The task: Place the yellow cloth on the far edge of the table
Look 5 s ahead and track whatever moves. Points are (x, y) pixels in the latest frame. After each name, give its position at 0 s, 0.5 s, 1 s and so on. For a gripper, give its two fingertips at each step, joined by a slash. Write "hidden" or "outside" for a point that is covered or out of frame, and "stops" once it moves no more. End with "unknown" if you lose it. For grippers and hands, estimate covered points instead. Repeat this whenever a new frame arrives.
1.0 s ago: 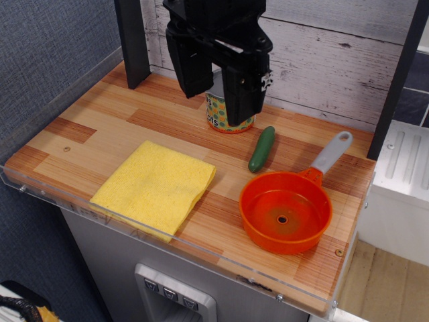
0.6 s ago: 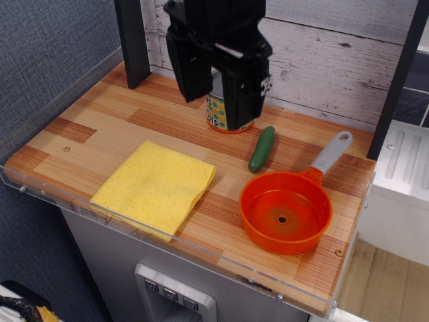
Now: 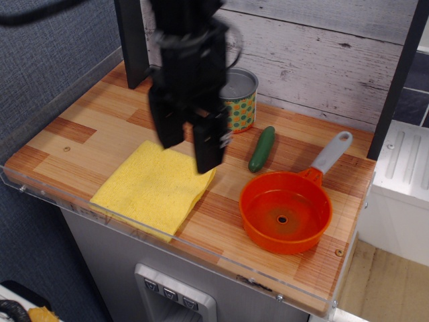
yellow cloth: (155, 188) (155, 188) (154, 188) (148, 177) (128, 155) (116, 141) (109, 126) (105, 120) (101, 121) stops
black robot gripper: (173, 144)/(207, 170) (159, 179)/(172, 187) (153, 188)/(160, 192) (146, 182)/(150, 184) (126, 160)/(130, 162) (113, 146)/(117, 148) (106, 130)/(110, 132) (102, 124)/(106, 126) (94, 116)/(103, 121) (81, 85)/(105, 103) (103, 88)/(131, 109)

